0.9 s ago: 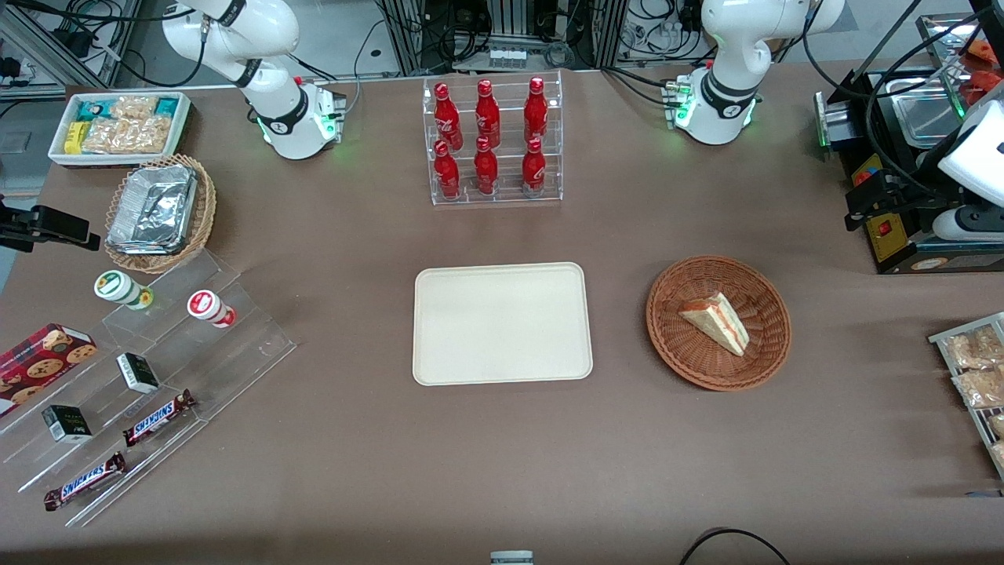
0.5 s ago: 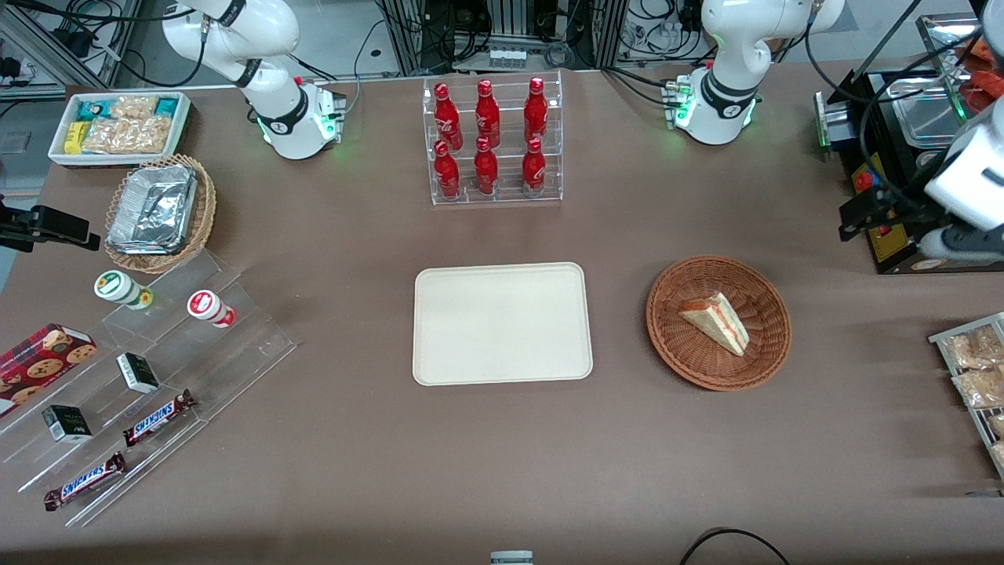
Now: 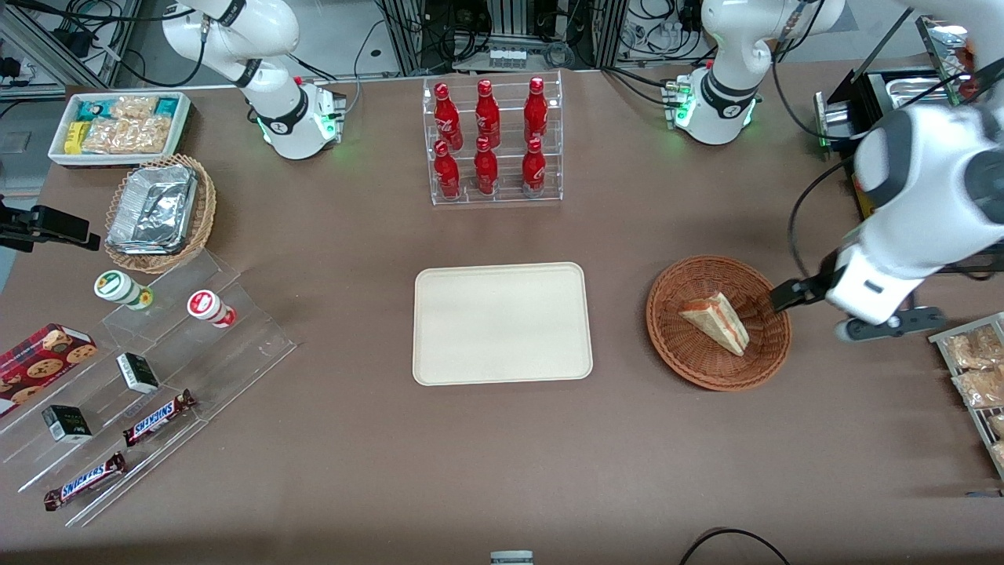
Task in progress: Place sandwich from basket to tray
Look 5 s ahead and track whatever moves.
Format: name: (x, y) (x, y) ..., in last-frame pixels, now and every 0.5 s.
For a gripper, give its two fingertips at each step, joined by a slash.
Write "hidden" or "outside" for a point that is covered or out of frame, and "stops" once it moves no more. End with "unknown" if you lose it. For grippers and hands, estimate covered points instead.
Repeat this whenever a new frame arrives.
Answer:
triangular sandwich: (717, 322) (717, 322) (717, 322) (718, 323) (720, 327) (698, 324) (612, 320) (560, 316) (531, 313) (508, 311) (507, 311)
gripper: (779, 306)/(831, 297) (731, 321)/(766, 295) (711, 315)/(742, 289) (704, 324)/(734, 298) (708, 323)/(721, 311) (709, 311)/(719, 305) (598, 296)/(607, 294) (532, 307)/(540, 307) (510, 299)/(518, 300) (507, 298)/(515, 298) (491, 301)/(522, 305)

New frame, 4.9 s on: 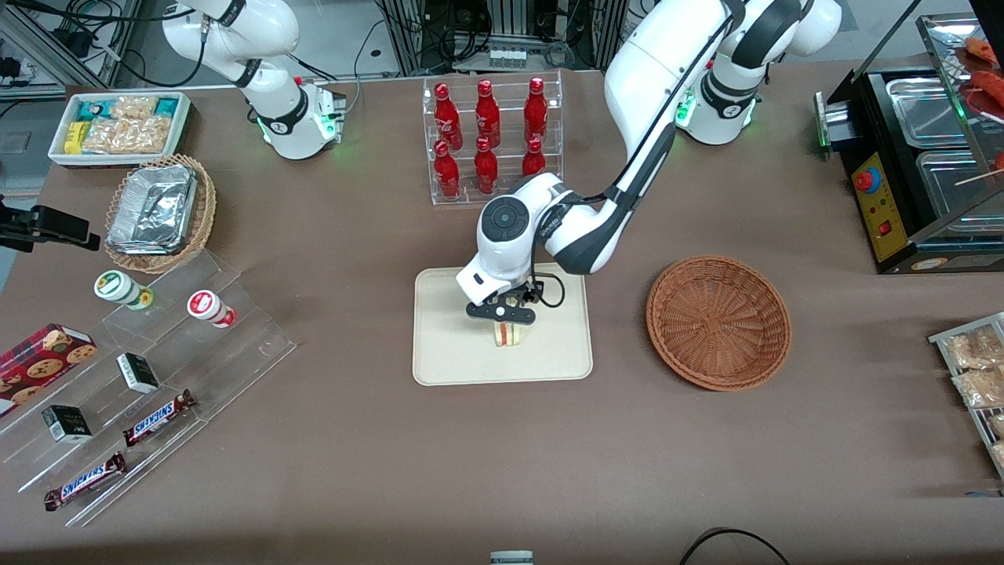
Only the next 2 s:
gripper: (493, 301)/(521, 304) (510, 296)/(557, 297) (615, 293)/(670, 285) (763, 254)/(826, 248) (841, 231)/(911, 232)

